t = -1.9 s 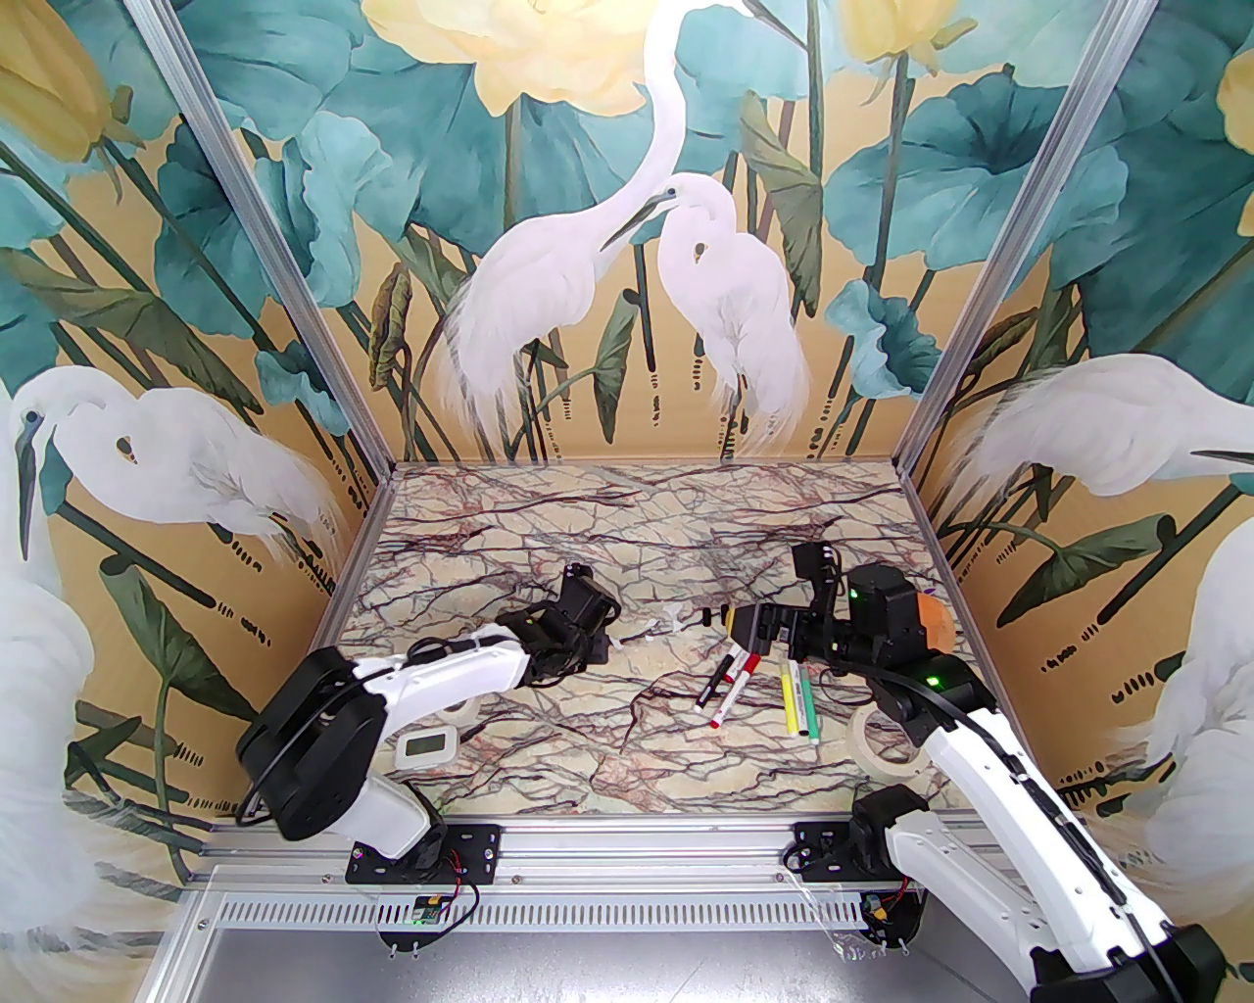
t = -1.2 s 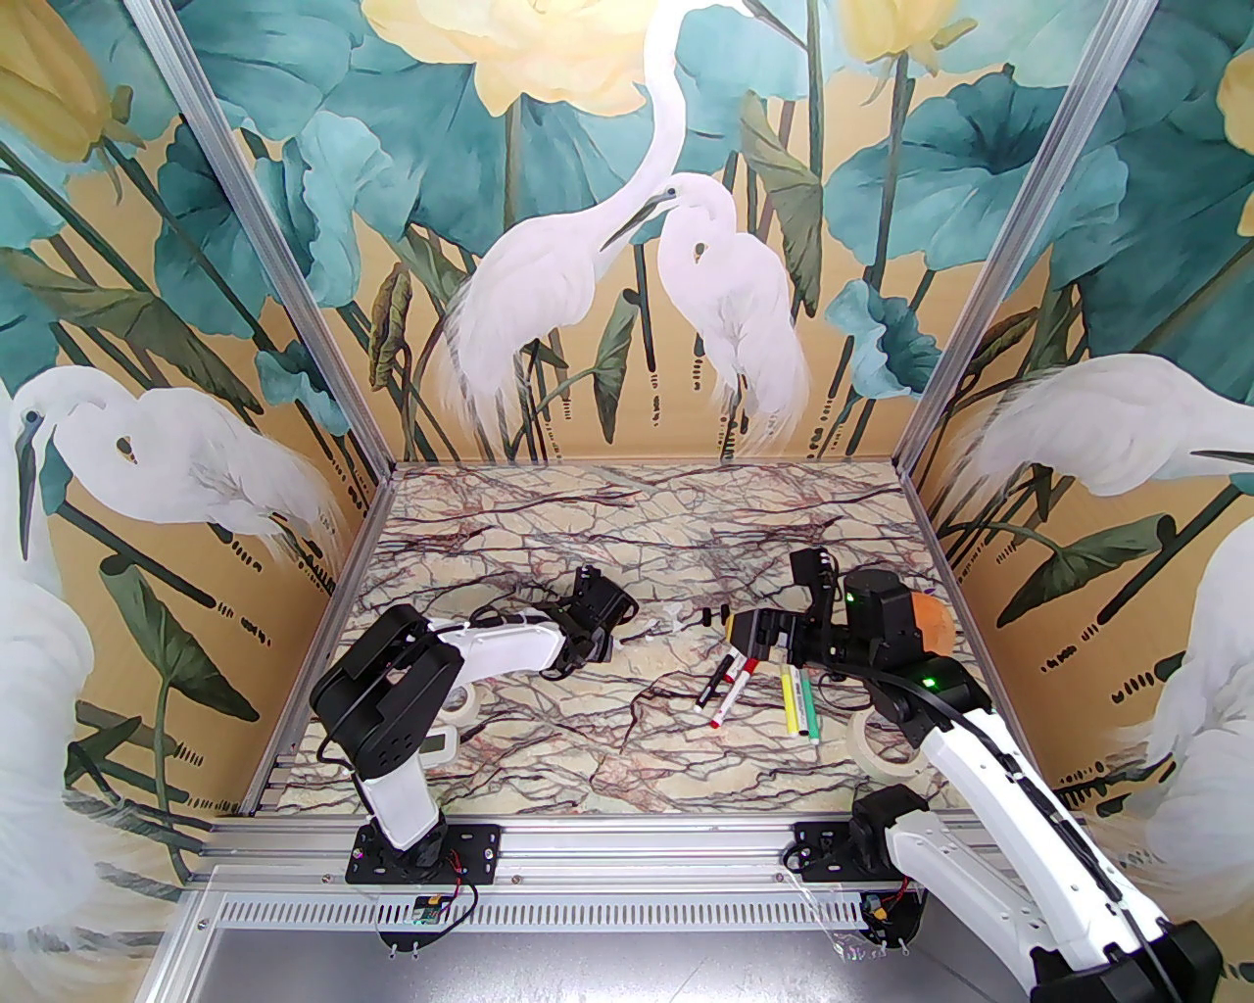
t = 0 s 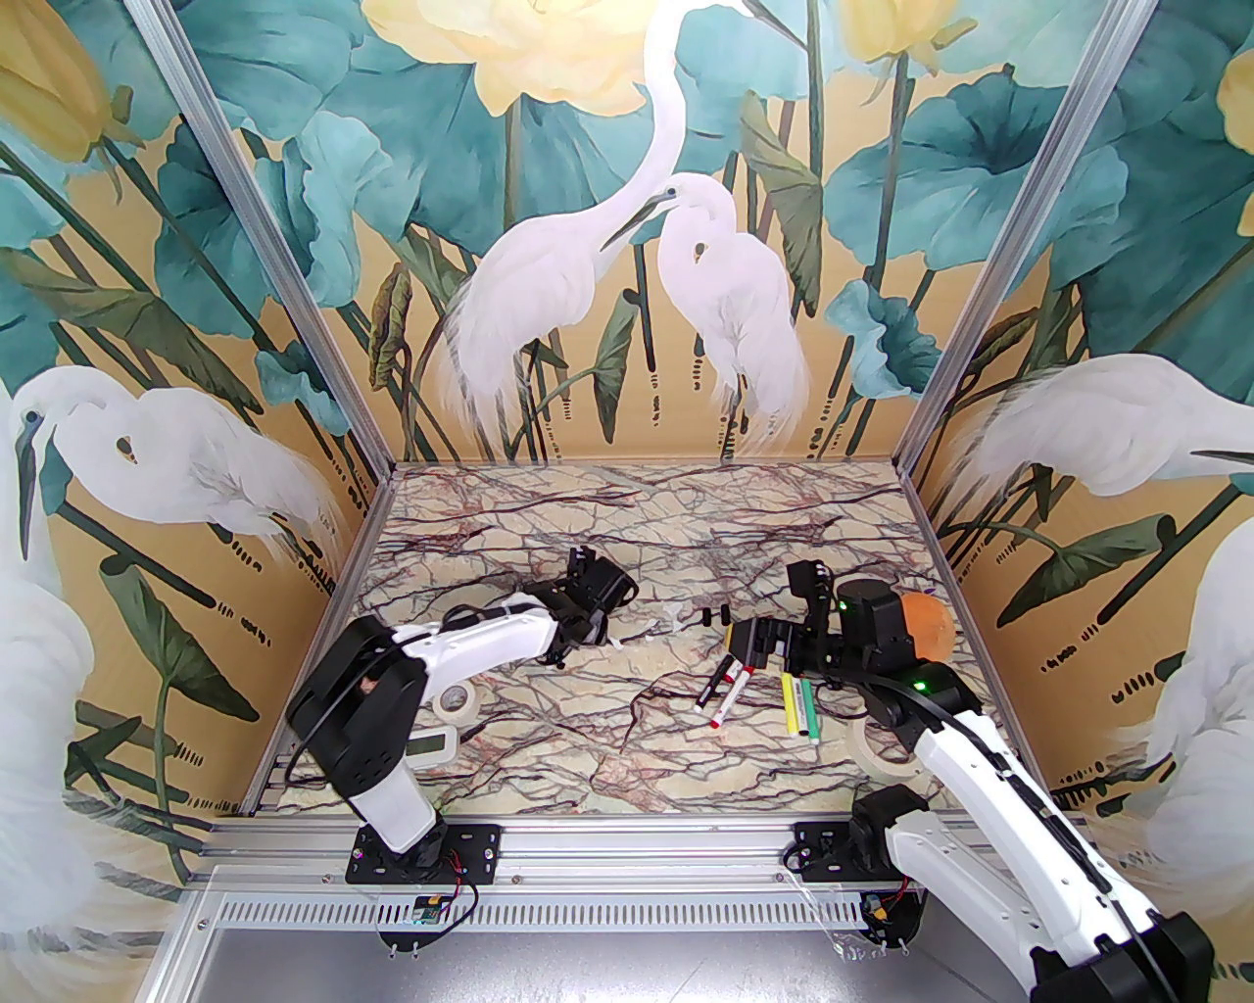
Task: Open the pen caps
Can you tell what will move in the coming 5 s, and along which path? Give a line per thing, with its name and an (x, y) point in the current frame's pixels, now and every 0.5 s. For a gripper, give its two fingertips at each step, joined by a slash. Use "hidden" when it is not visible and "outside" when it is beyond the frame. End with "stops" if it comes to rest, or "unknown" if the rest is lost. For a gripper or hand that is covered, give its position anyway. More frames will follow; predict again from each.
black pen: (717, 676) (717, 676) (717, 676) (717, 676) (715, 673) (709, 670) (699, 667) (687, 665) (684, 668) stops
clear pen cap: hidden (739, 646) (739, 646) (739, 646) (738, 645) (734, 642) (723, 637) (709, 629) hidden hidden hidden
left gripper: (594, 635)/(605, 639) (662, 649)/(672, 657) (706, 661)/(717, 671) (711, 676)/(724, 684) (705, 679)/(716, 685) (698, 678)/(706, 683) (690, 676)/(696, 681) (679, 673)/(685, 678) (678, 676)/(681, 683) (682, 680)/(680, 691) (685, 683)/(681, 695)
right gripper: (725, 633)/(727, 645) (737, 639)/(738, 651) (744, 645)/(744, 657) (745, 646)/(745, 658) (745, 646)/(745, 658) (745, 646)/(745, 658) (744, 641)/(743, 653) (743, 631)/(741, 643) (725, 623)/(723, 635) (700, 615)/(698, 626) (683, 609)/(681, 620)

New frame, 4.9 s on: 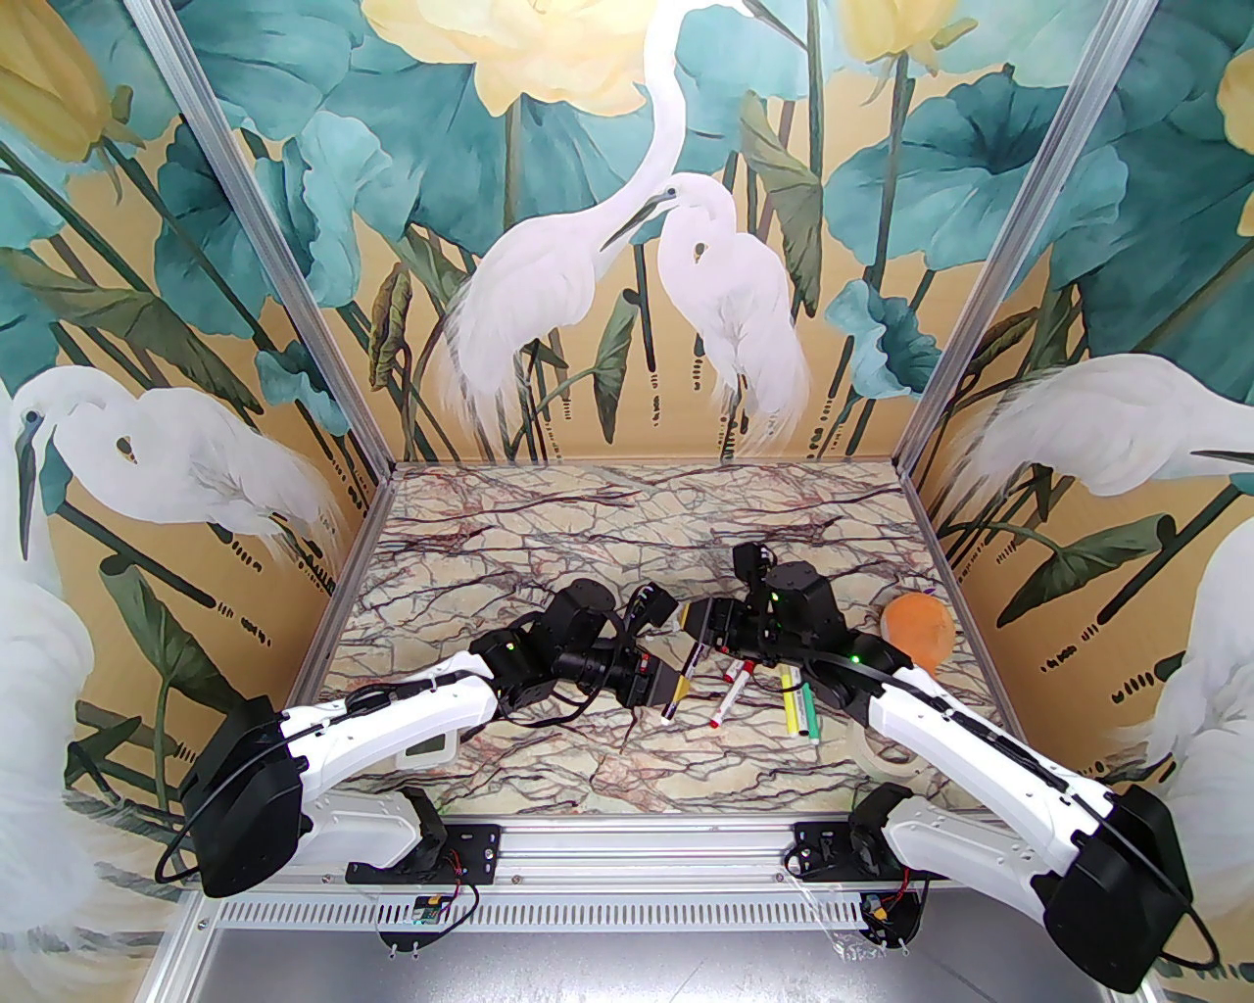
black pen: (684, 676) (684, 674) (680, 667) (676, 662) (674, 660) (671, 657) (676, 665) (671, 678) (640, 659) (632, 660) (630, 659)
left gripper: (684, 684)/(680, 695) (688, 681)/(686, 693) (695, 671)/(693, 682) (697, 664)/(695, 676) (696, 662)/(694, 673) (696, 659)/(694, 671) (699, 670)/(696, 681) (691, 688)/(688, 697) (660, 666)/(660, 676) (650, 668)/(650, 678) (648, 667)/(648, 677)
right gripper: (684, 609)/(682, 621) (682, 609)/(680, 618) (681, 601)/(679, 609) (679, 595)/(677, 603) (677, 592)/(675, 600) (675, 589)/(673, 597) (686, 582)/(684, 590) (721, 569)/(719, 577) (737, 593)/(736, 600) stops

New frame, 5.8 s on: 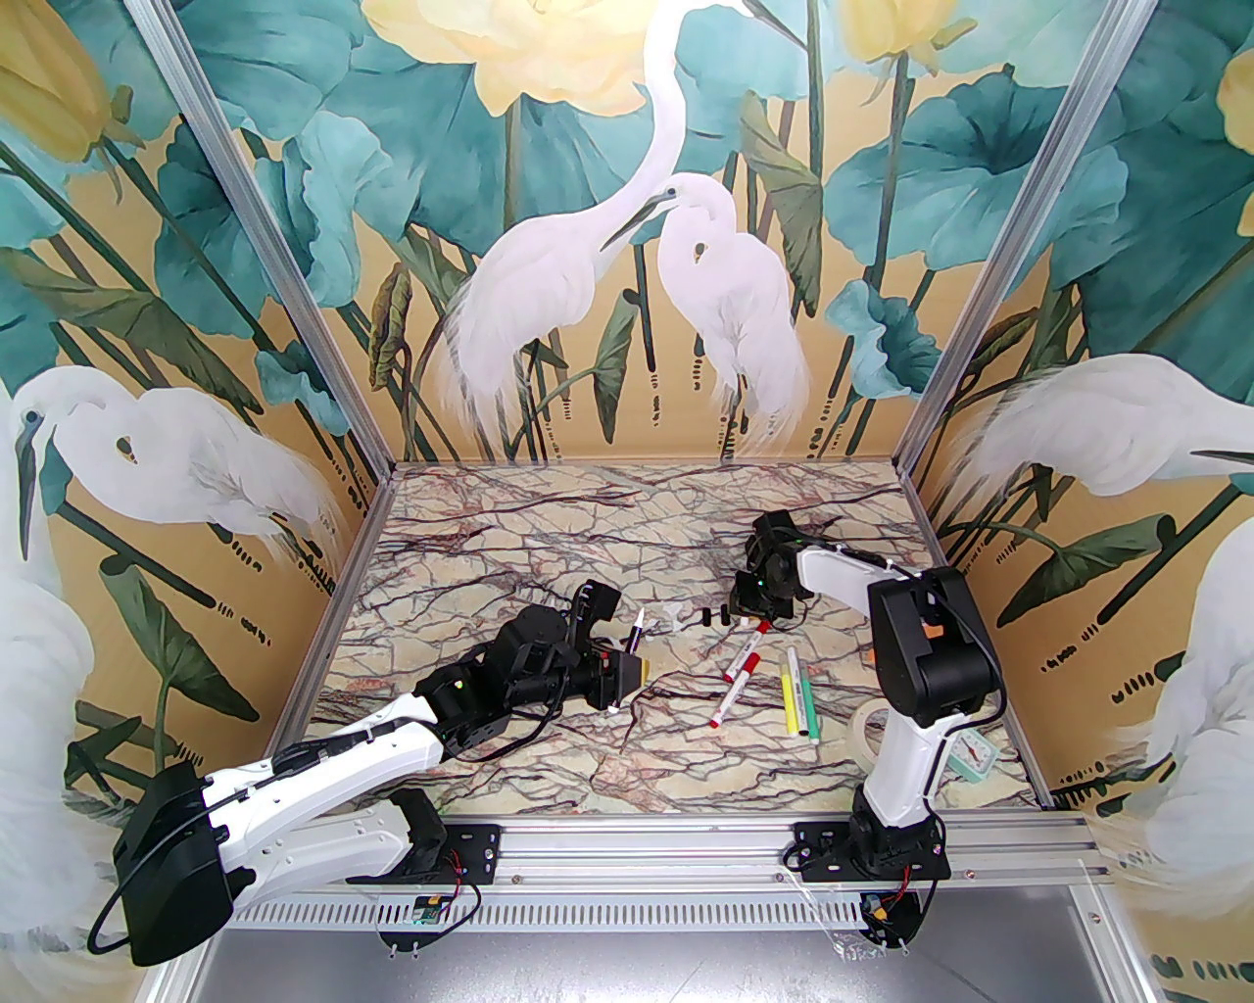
black pen: (629, 658) (631, 660) (621, 653) (606, 647) (603, 643) (601, 638) (600, 635) (600, 635) hidden hidden hidden
left gripper: (647, 666)/(647, 676) (648, 668)/(648, 677) (634, 662)/(637, 670) (617, 656)/(622, 660) (609, 650)/(615, 653) (603, 644)/(609, 646) (597, 641)/(604, 643) (594, 641)/(607, 643) (617, 638)/(630, 644) (665, 637)/(676, 646) (723, 643)/(734, 652)
right gripper: (737, 607)/(743, 609) (732, 599)/(743, 603) (723, 603)/(728, 613) (718, 631)/(718, 643) (717, 640)/(717, 652) (717, 643)/(717, 654) (712, 646)/(712, 657) (710, 646)/(710, 658) (715, 648)/(715, 659) (729, 650)/(729, 662) (747, 654)/(746, 666)

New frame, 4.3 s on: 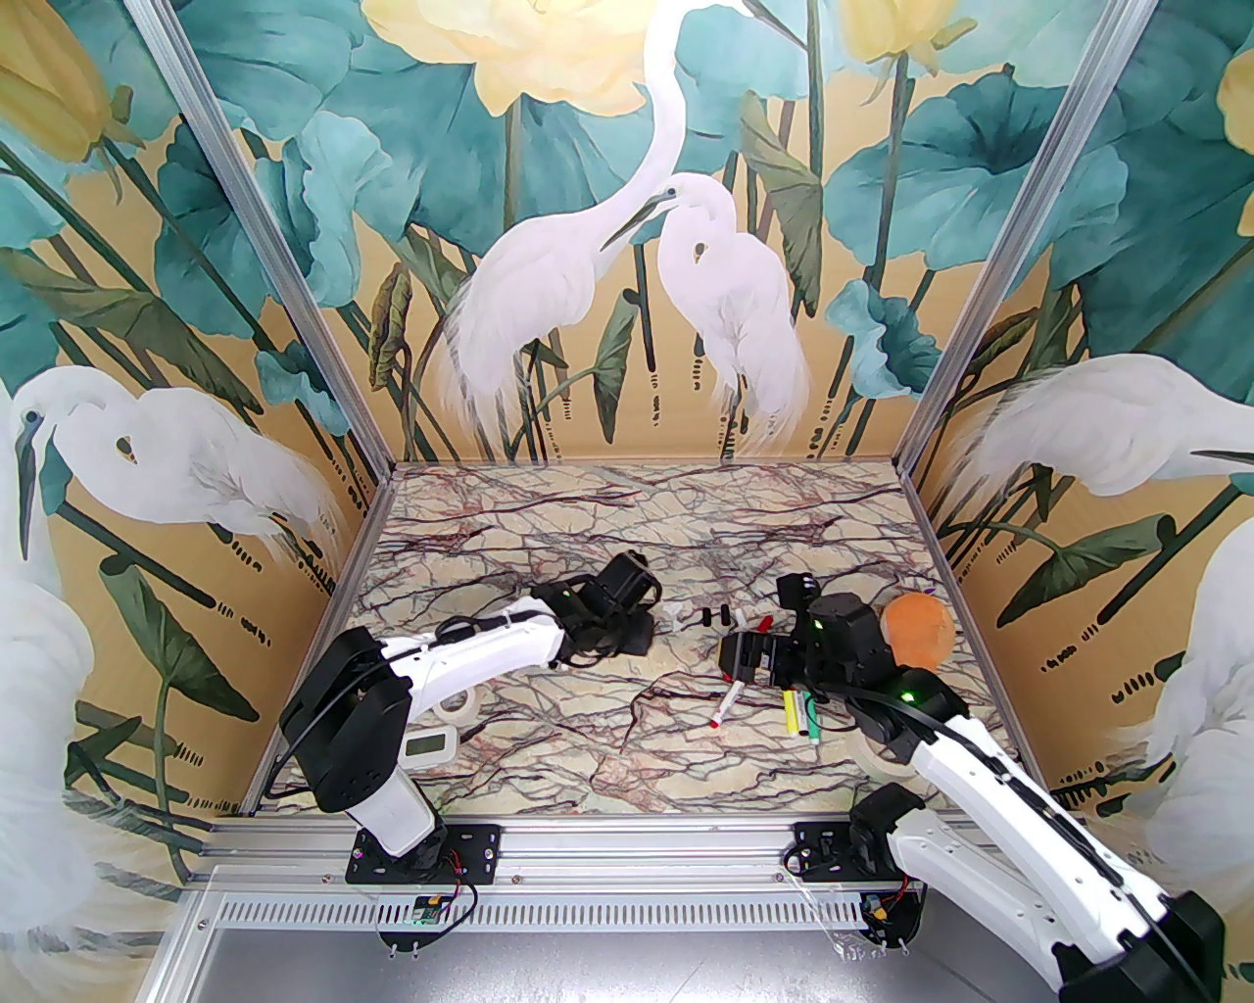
white marker with red end: (747, 650) (747, 650) (747, 650) (745, 650) (745, 650) (745, 651) (746, 652) (731, 651) (712, 648) (690, 652) (680, 660)
red marker cap: (764, 625) (764, 625) (764, 625) (766, 625) (766, 625) (770, 628) (773, 632) (757, 626) (736, 617) (711, 613) (699, 623)
left gripper: (635, 637)/(647, 645) (711, 639)/(721, 648) (741, 648)/(752, 658) (737, 654)/(749, 664) (735, 660)/(743, 666) (734, 661)/(741, 667) (733, 662)/(739, 668) (720, 663)/(723, 670) (704, 665)/(704, 673) (684, 670)/(680, 680) (674, 676)/(670, 686)
right gripper: (719, 648)/(719, 660) (745, 652)/(745, 664) (750, 656)/(749, 668) (750, 656)/(749, 668) (750, 656)/(749, 668) (749, 655)/(747, 667) (747, 654)/(745, 666) (742, 643)/(740, 656) (736, 629)/(734, 642) (725, 613)/(723, 627) (686, 597)/(684, 611)

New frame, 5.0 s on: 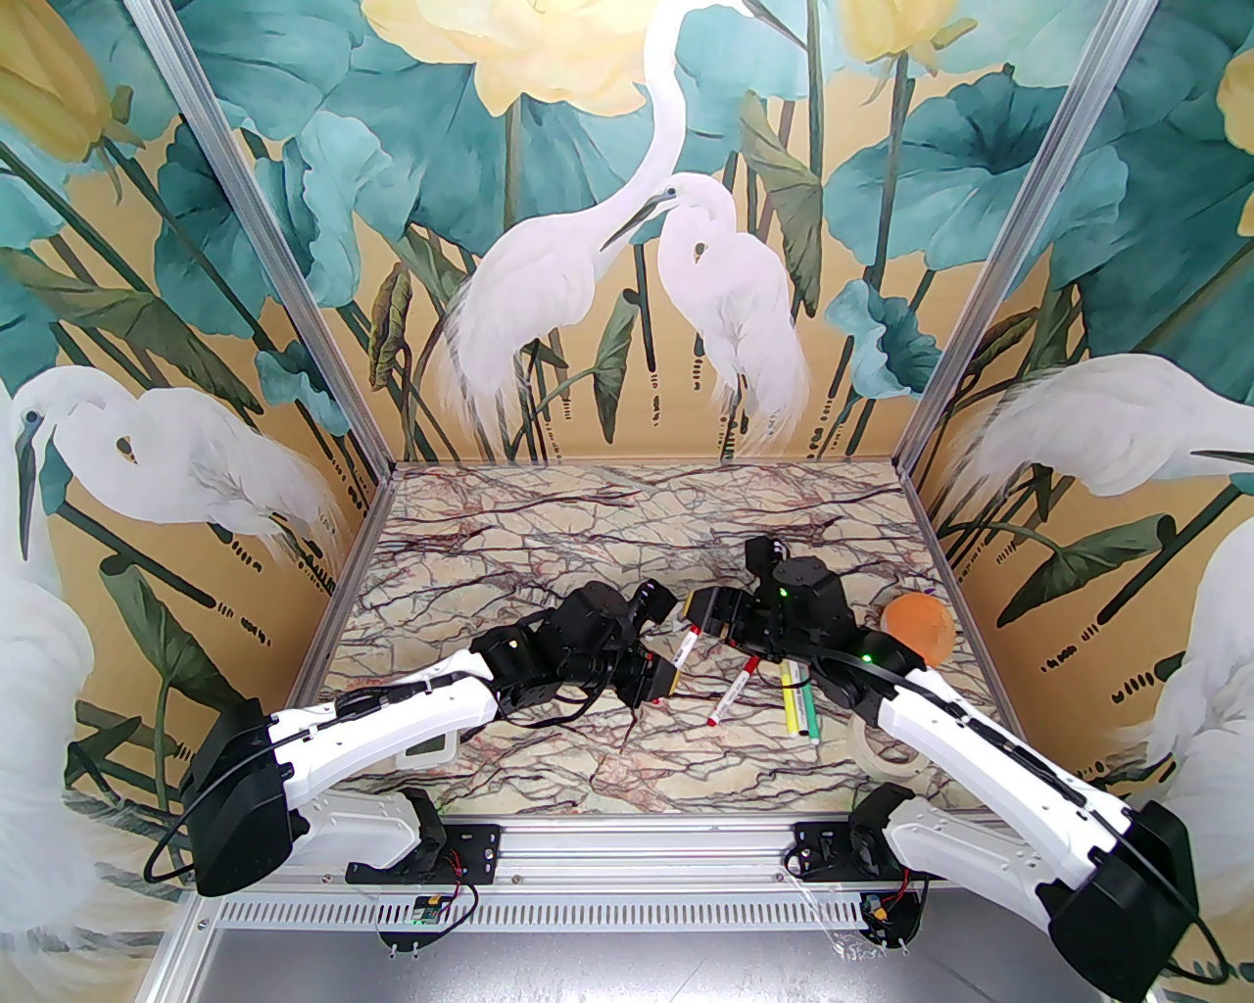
white marker with red end: (680, 660) (682, 660) (682, 660) (684, 660) (684, 662) (680, 660) (674, 656) (673, 663) (671, 669) (669, 675) (656, 675)
left gripper: (674, 676)/(670, 686) (676, 676)/(672, 686) (678, 676)/(674, 686) (680, 676)/(676, 686) (680, 678)/(676, 688) (692, 678)/(690, 690) (696, 658)/(694, 670) (695, 664)/(693, 676) (694, 671)/(692, 681) (692, 677)/(690, 687) (680, 677)/(676, 687)
right gripper: (686, 597)/(684, 611) (684, 596)/(682, 607) (680, 597)/(678, 605) (682, 603)/(680, 611) (682, 605)/(680, 613) (682, 599)/(680, 607) (674, 597)/(672, 605) (685, 585)/(683, 593) (696, 572)/(694, 580) (709, 565)/(707, 573) (729, 582)/(727, 590)

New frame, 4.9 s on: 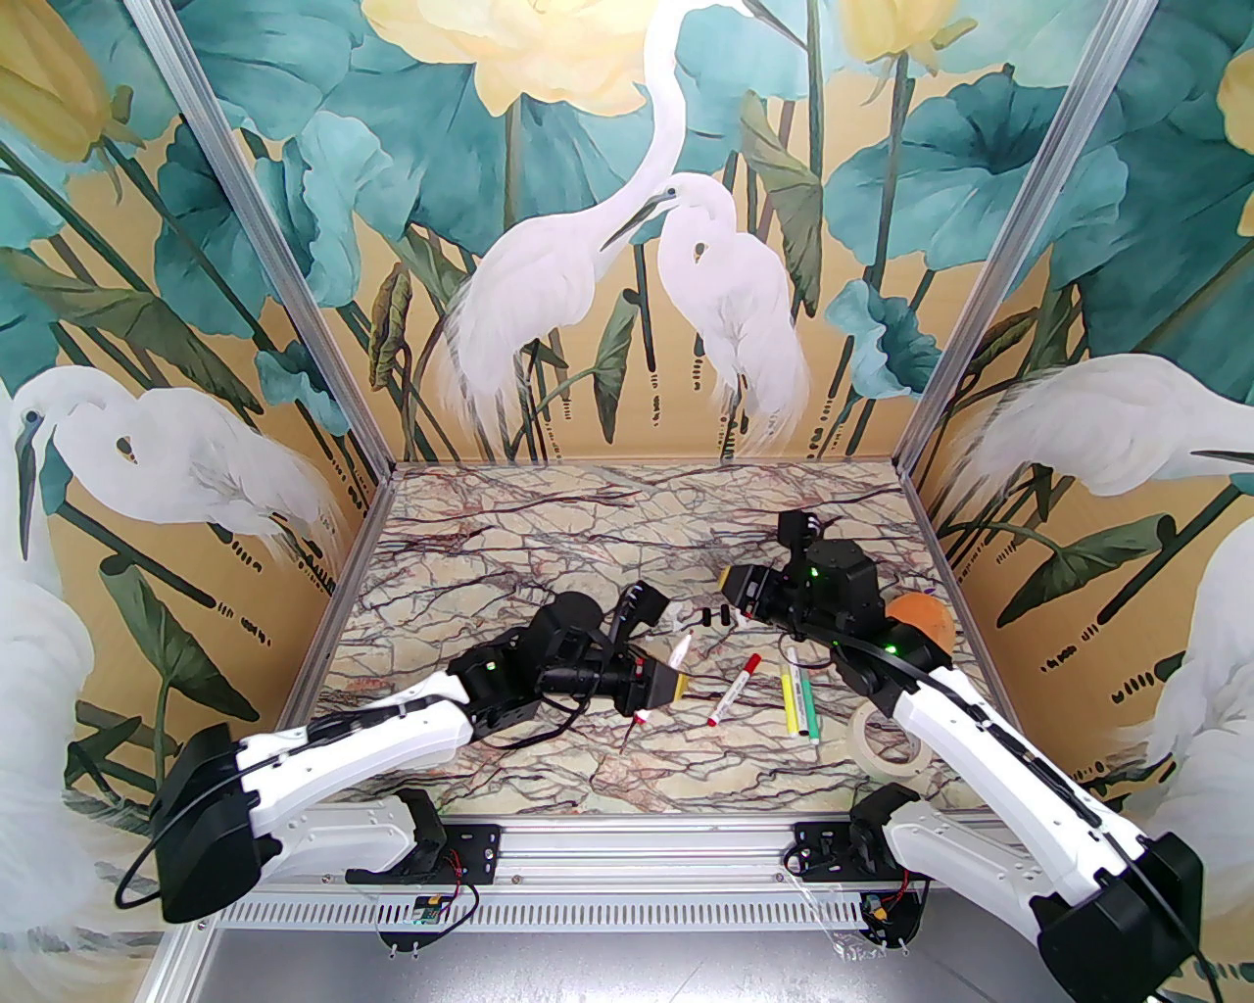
white marker with red end: (662, 680) (633, 658) (625, 662) (624, 662) (624, 662) (622, 661) (607, 657) (598, 652) (600, 639) (592, 635) (589, 636)
left gripper: (686, 682)/(682, 692) (656, 658)/(654, 668) (647, 662)/(645, 672) (645, 662)/(643, 672) (645, 662)/(643, 672) (641, 662)/(639, 672) (622, 660)/(623, 669) (605, 660)/(611, 664) (607, 646)/(613, 650) (598, 643)/(605, 645) (593, 638)/(603, 641)
right gripper: (723, 576)/(721, 584) (750, 605)/(750, 613) (754, 601)/(758, 607) (752, 605)/(757, 609) (748, 606)/(757, 608) (740, 603)/(752, 608) (715, 610)/(717, 621) (676, 650)/(676, 662) (660, 652)/(660, 664) stops

